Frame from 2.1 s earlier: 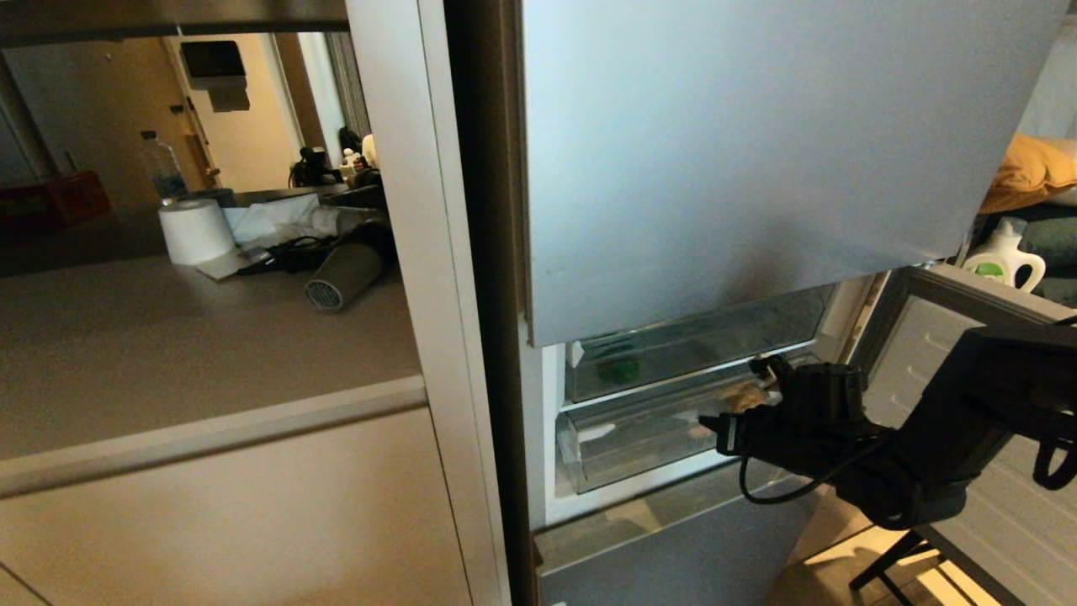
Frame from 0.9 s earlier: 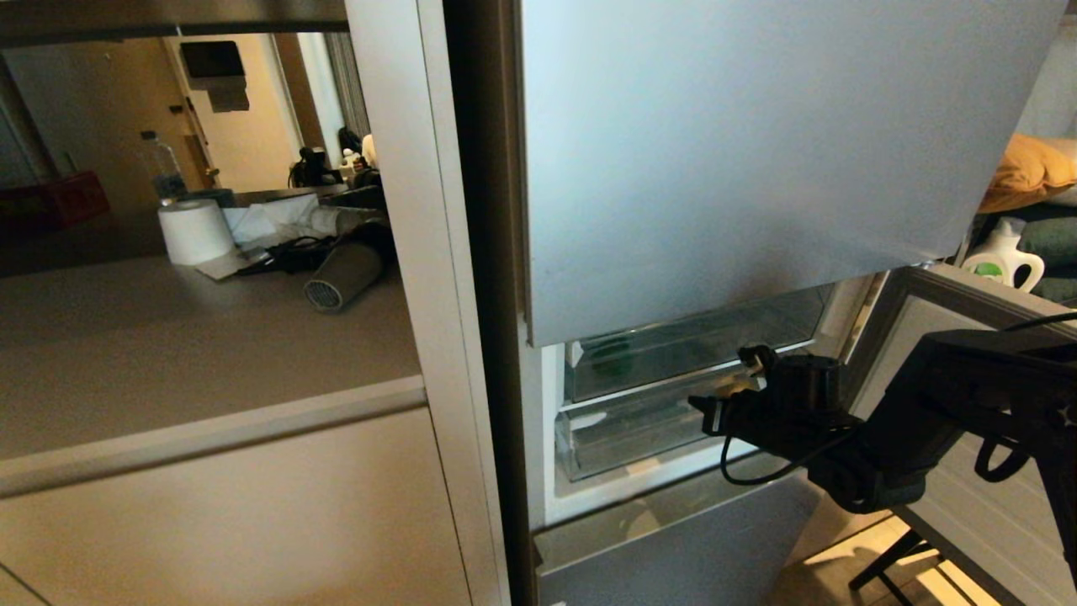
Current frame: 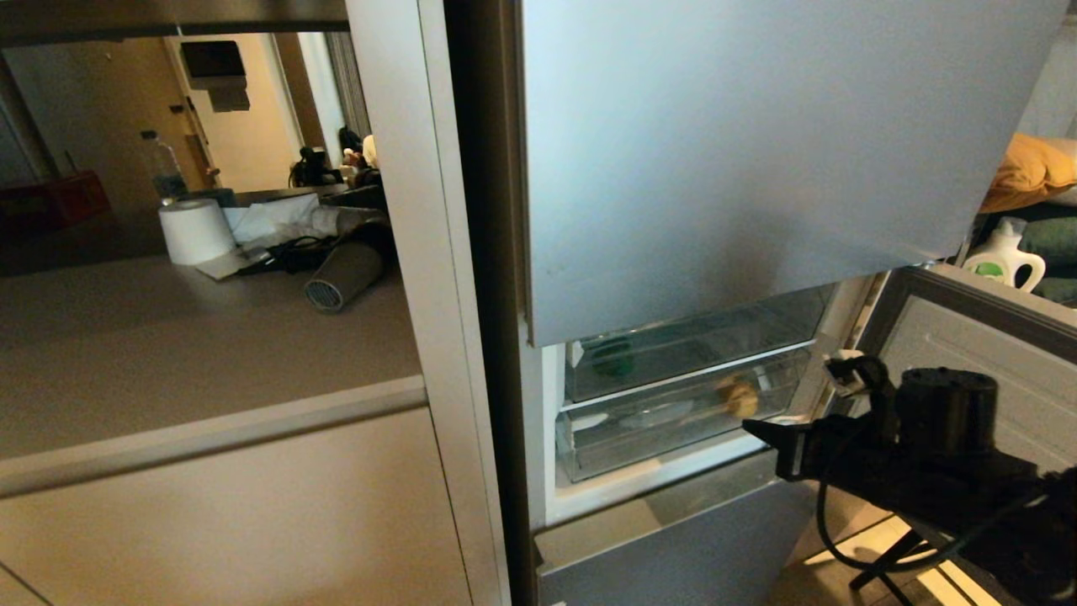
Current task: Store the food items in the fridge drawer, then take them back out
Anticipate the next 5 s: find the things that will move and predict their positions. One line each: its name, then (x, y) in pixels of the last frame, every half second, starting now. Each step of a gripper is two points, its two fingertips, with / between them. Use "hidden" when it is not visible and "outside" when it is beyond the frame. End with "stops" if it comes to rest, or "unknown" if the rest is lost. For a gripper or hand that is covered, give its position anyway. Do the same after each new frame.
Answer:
clear plastic fridge drawer: (678, 412) (678, 412) (678, 412) (678, 412) (678, 412) (678, 412) (672, 395) (662, 363) (653, 348) (646, 342) (640, 337)
silver fridge door with white tape: (983, 444) (983, 444) (983, 444) (983, 444) (983, 444) (983, 444) (976, 434) (963, 414) (955, 402) (950, 395) (944, 387)
right gripper: (740, 424)/(747, 421) (885, 468)/(894, 463) outside outside outside outside outside outside outside outside outside

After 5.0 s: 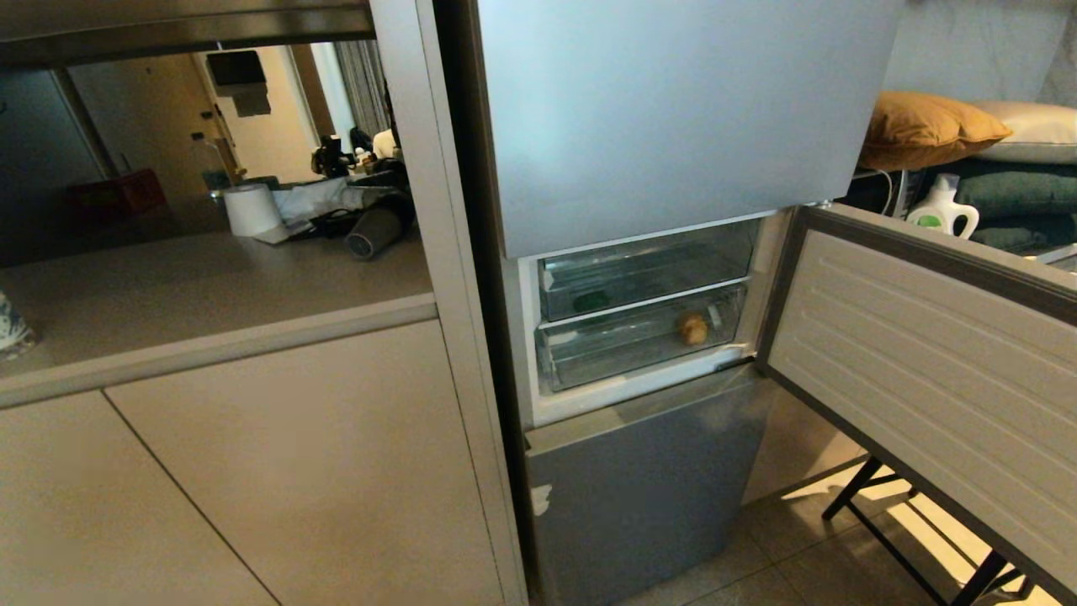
clear plastic fridge drawer: (640, 337) (640, 337) (662, 353) (661, 352) (662, 353) (648, 353) (537, 350) (520, 352) stops
silver fridge door with white tape: (944, 387) (944, 387) (964, 410) (962, 408) (963, 410) (950, 405) (852, 375) (833, 370) stops

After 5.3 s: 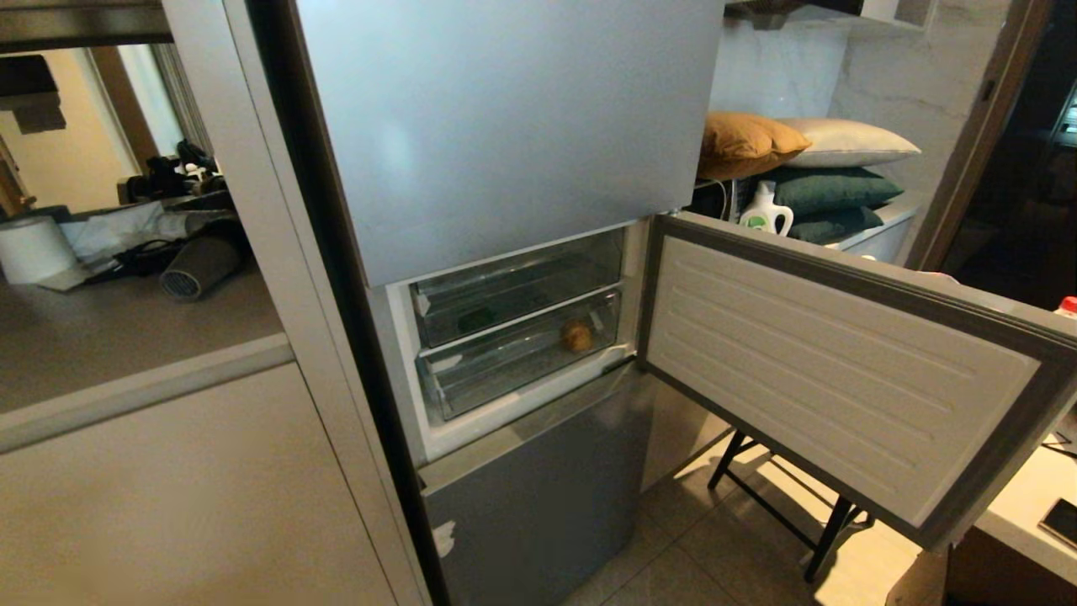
silver fridge door with white tape: (833, 370) (833, 370) (833, 370) (833, 370) (831, 373) (824, 382) (798, 398) (740, 414) (665, 416) (622, 408) (605, 403)
right gripper: outside outside outside outside outside outside (974, 493)/(981, 488) (955, 486)/(962, 481) (823, 437)/(829, 432) (704, 402)/(711, 399) (626, 401)/(633, 398)

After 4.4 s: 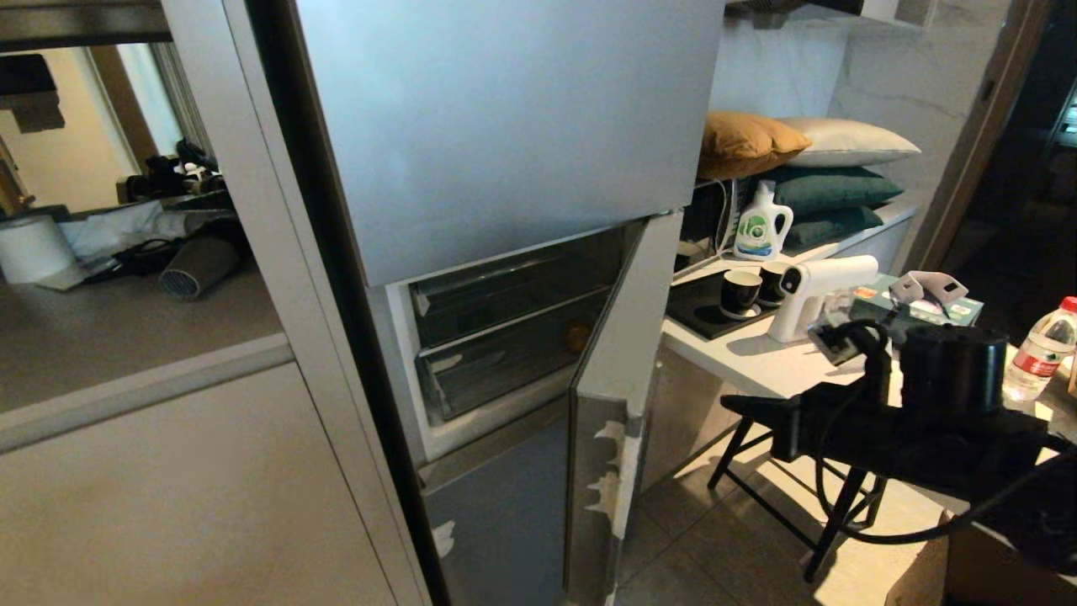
silver fridge door with white tape: (624, 409) (612, 406) (571, 383) (542, 356) (537, 350) stops
right gripper: (720, 401)/(727, 397) (641, 407)/(648, 404) (571, 365)/(578, 361) (531, 338)/(538, 334) (570, 352)/(577, 348) (610, 366)/(617, 361) outside outside outside outside outside

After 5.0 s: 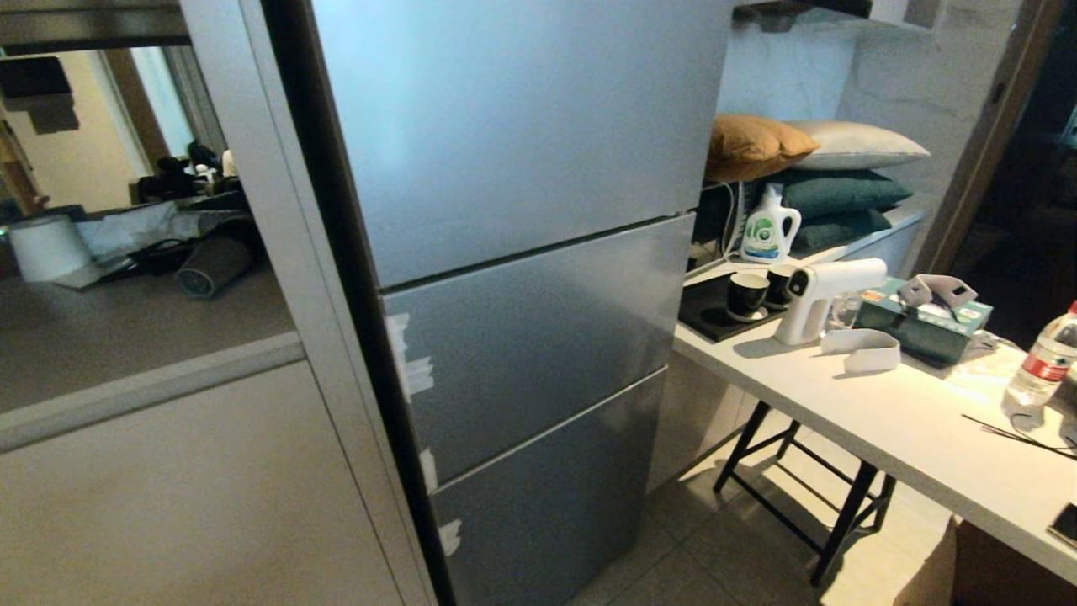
silver fridge door with white tape: (540, 345) (698, 345) (809, 369) (880, 385) (880, 385) (880, 385) (875, 384) (811, 370) (639, 348) (562, 341) (559, 342)

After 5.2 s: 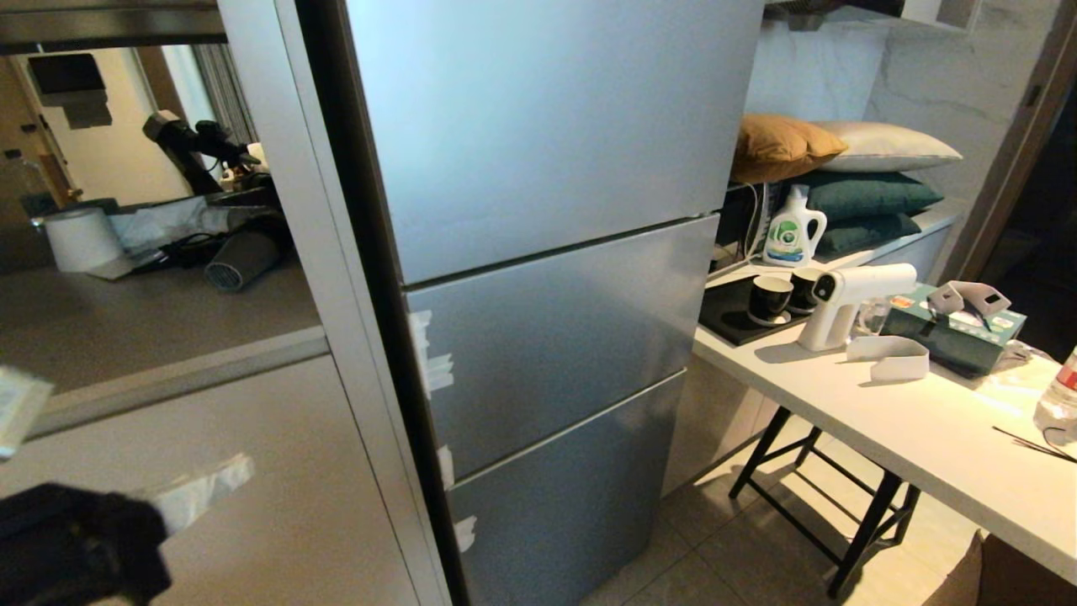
silver fridge door with white tape: (559, 342) (559, 342) (559, 342) (559, 342) (559, 342) (559, 342) (560, 341) (566, 342) (578, 351) (590, 359) (606, 374)
left gripper: (249, 470)/(244, 461) (332, 363)/(326, 356) (367, 330)/(362, 323) (385, 321)/(380, 314) (398, 317)/(393, 310) (411, 320)/(406, 313) (414, 330)/(410, 323) (421, 341)/(417, 334) (445, 355)/(442, 348) (470, 369)/(466, 362) (503, 391)/(500, 382)

